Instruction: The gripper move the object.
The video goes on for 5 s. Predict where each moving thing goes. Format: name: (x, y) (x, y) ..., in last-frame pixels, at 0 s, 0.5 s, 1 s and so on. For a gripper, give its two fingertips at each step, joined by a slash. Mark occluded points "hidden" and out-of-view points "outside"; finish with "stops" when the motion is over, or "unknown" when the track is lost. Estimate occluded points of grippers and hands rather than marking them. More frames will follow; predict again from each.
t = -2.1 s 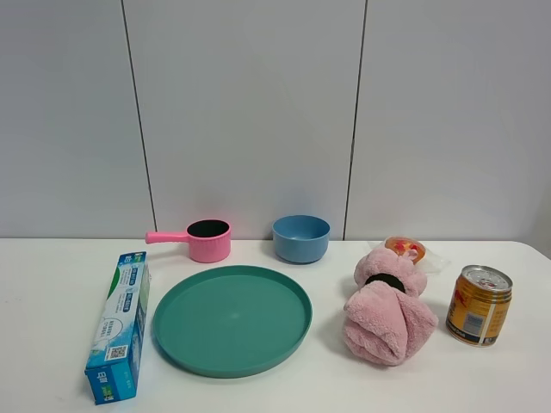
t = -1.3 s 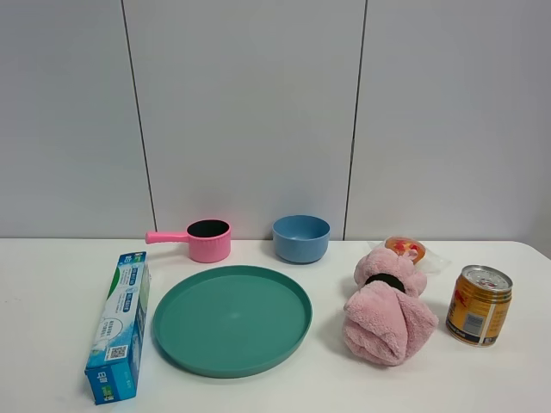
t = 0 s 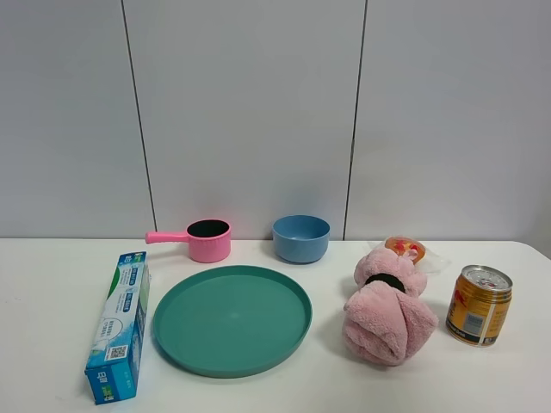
gold drink can: (479, 305) (479, 305) (479, 305) (479, 305) (479, 305) (479, 294) (479, 272) (398, 227) (292, 175) (225, 178) (216, 188)
black robot gripper: outside (508, 143)/(549, 153) (477, 220)/(543, 224) (454, 281)/(534, 281) (450, 301)/(524, 299) (449, 299)/(516, 296) (453, 277)/(511, 272) (375, 231)/(425, 226) (270, 178)/(313, 171) (206, 179)/(241, 172) (200, 191)/(230, 183)

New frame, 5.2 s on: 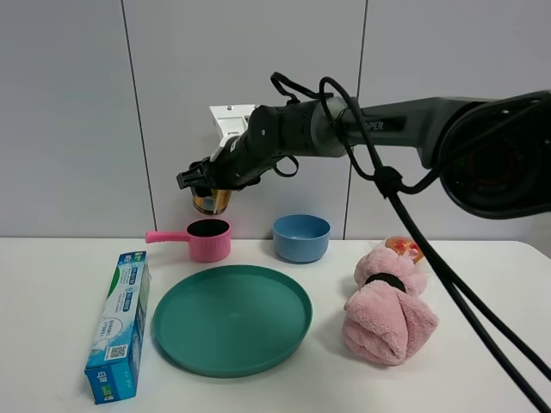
gold drink can: (213, 191) (210, 212) (208, 216) (210, 220) (212, 221) (213, 224) (213, 229) (213, 233) stops
black robot gripper: (199, 195)/(226, 187) (199, 218)/(223, 208) (197, 222)/(221, 212) (199, 227)/(223, 215) (200, 228)/(224, 217) (201, 228)/(227, 217) (198, 223)/(230, 213) (194, 219)/(232, 210) outside outside (284, 73)/(353, 70)

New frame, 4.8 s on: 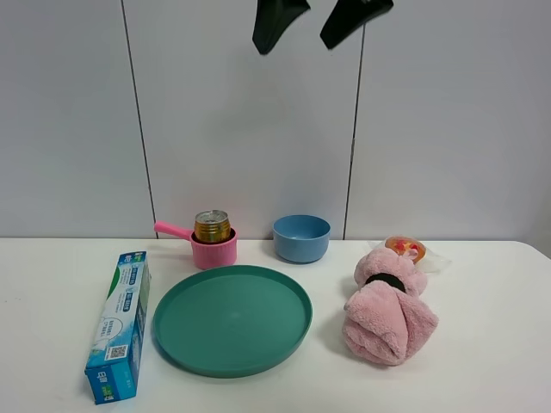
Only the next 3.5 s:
black robot gripper: (262, 53)/(327, 47) (337, 114)/(411, 117) (486, 142)/(549, 151) outside outside outside outside outside

